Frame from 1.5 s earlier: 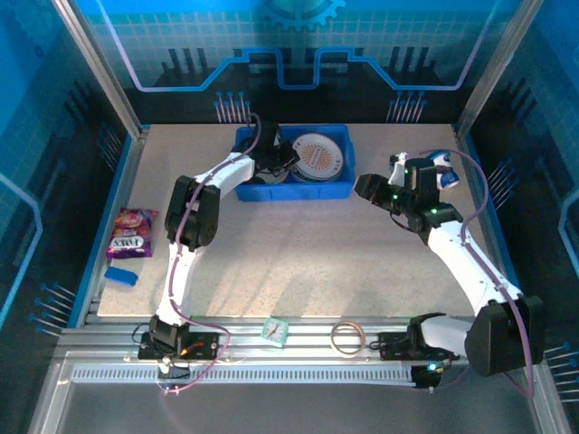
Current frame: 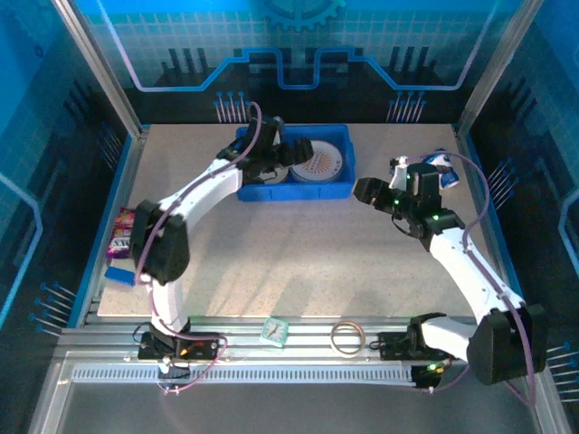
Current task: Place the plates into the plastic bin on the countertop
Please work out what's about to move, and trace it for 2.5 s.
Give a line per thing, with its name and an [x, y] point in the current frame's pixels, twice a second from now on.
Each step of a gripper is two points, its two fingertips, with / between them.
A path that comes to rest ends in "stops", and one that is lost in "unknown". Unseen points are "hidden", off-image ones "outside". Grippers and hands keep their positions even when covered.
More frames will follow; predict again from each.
robot's left gripper: [280, 160]/[308, 152] [234, 195]/[267, 198] [176, 214]/[209, 208] [179, 217]/[209, 213] [181, 202]/[212, 198] [182, 204]/[212, 201]
robot's right gripper: [356, 186]/[370, 192] [345, 205]/[376, 200] [339, 212]/[370, 202] [380, 208]/[415, 205] [382, 205]/[413, 204] [380, 203]/[411, 201]

